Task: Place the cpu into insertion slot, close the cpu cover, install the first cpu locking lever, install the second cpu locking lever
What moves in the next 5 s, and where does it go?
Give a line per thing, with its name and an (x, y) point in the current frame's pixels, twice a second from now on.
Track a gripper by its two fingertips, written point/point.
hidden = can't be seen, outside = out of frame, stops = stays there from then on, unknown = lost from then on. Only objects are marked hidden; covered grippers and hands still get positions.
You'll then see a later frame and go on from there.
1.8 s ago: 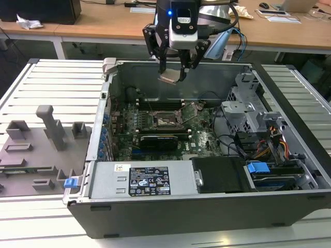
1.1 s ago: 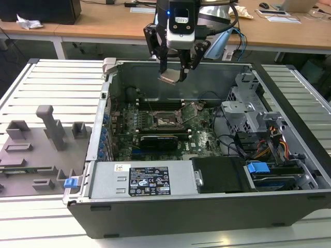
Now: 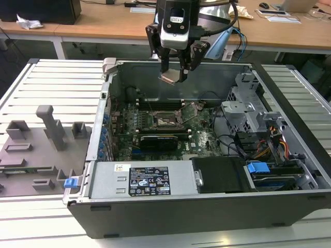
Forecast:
gripper: (181, 81)/(166, 73) (181, 81)/(166, 73) (181, 82)/(167, 73) (181, 82)/(168, 73) (181, 83)/(168, 73) (181, 83)/(169, 73) (181, 84)/(169, 74) (181, 84)/(170, 74) (180, 84)/(171, 74) stops

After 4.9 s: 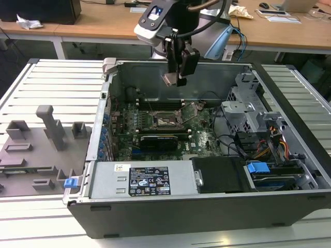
silver square CPU: (172, 79) (173, 80) (173, 82) (173, 84) (173, 88) (173, 93) (172, 97) (172, 100) (172, 102) (172, 104) (171, 106)
gripper: (180, 86)/(172, 75) (179, 87)/(174, 76) (179, 89)/(174, 77) (179, 91)/(174, 80) (178, 95)/(174, 83) (177, 99)/(174, 88) (176, 103)/(173, 92) (176, 107)/(173, 96) (176, 109)/(173, 98) (175, 111)/(172, 99) (175, 113)/(172, 101)

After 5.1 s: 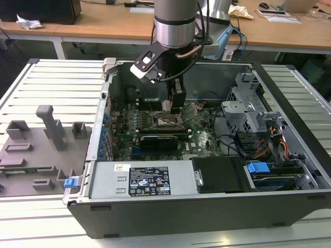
silver square CPU: (171, 106) (171, 107) (171, 109) (171, 109) (170, 109) (170, 109) (169, 109) (169, 110) (168, 112) stops
gripper: (175, 114)/(172, 102) (174, 115)/(171, 103) (174, 116)/(171, 104) (174, 116)/(171, 105) (174, 117)/(171, 106) (173, 116)/(170, 105) (172, 117)/(170, 105) (172, 118)/(170, 107) stops

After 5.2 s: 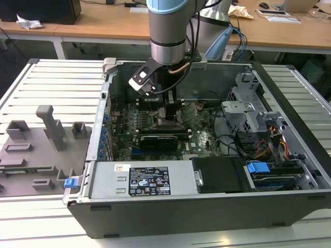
gripper: (169, 120)/(167, 109) (168, 121)/(166, 111) (167, 122)/(166, 112) (168, 124)/(166, 113) stops

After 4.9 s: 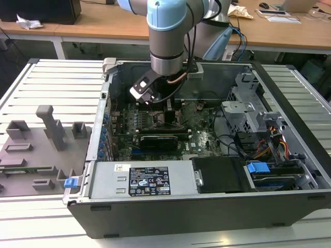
gripper: (168, 126)/(166, 113) (168, 124)/(166, 112) (168, 122)/(167, 110) (168, 120)/(167, 110) (168, 116)/(167, 113) (168, 114)/(168, 114) stops

